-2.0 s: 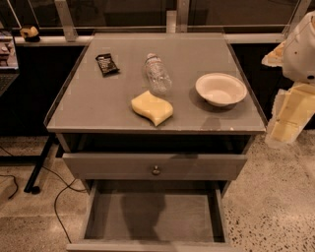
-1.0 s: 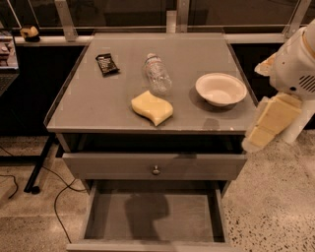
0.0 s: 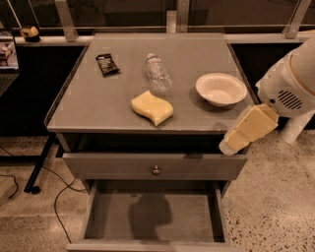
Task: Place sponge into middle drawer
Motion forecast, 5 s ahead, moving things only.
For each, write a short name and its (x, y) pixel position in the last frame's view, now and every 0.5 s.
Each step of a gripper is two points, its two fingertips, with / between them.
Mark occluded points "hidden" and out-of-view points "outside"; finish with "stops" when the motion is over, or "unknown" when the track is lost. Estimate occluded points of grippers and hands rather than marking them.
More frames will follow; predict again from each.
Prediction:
robot gripper: (224, 149)/(257, 85) (203, 152)/(233, 89) (182, 154)/(210, 93) (166, 154)/(192, 95) (159, 150)/(188, 94) (153, 146)/(183, 92) (151, 145)/(183, 93) (148, 139)/(179, 90) (146, 134)/(176, 88) (146, 130)/(175, 88) (149, 129)/(177, 89)

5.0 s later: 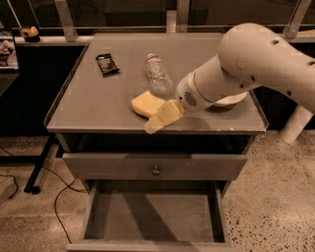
yellow sponge: (152, 108) (152, 108) (152, 108) (152, 108) (152, 108) (152, 108) (150, 104) (149, 105) (151, 110) (156, 117) (158, 125)
robot gripper: (149, 129)/(177, 89) (150, 130)/(178, 92) (148, 133)/(176, 95) (146, 134)/(174, 99) (149, 131)/(173, 103) (151, 128)/(171, 106) (156, 116)/(167, 103) (155, 116)/(167, 104) (159, 122)/(171, 107) (165, 130)/(178, 112) (169, 140)/(182, 120)

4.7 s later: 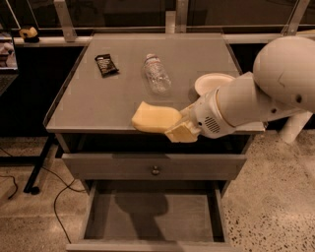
yellow sponge: (157, 119) (159, 129) (161, 138) (164, 151) (169, 170) (168, 176) (167, 182) (165, 189) (165, 198) (166, 204) (168, 207)
robot gripper: (167, 133)/(180, 113) (169, 144)/(183, 124) (171, 155)/(185, 135) (174, 169)/(188, 149) (177, 189)/(192, 170) (176, 195)/(190, 177) (175, 201)/(189, 184) (172, 208)/(186, 192) (171, 216)/(185, 201) (171, 221)/(185, 208) (173, 224)/(187, 212)

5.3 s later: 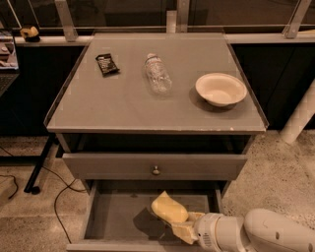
yellow sponge: (169, 209) (168, 208) (168, 208) (170, 206) (174, 207) (176, 207) (177, 209) (179, 211) (179, 212) (176, 213) (173, 216)
robot gripper: (173, 225)/(187, 215) (172, 224)/(186, 213) (172, 223)/(186, 213) (174, 221)/(187, 212) (176, 221)/(188, 213) (178, 222)/(190, 215) (179, 222)/(190, 216) (180, 223)/(191, 217) (181, 224)/(191, 218) (178, 225)/(190, 217) (172, 228)/(190, 216)

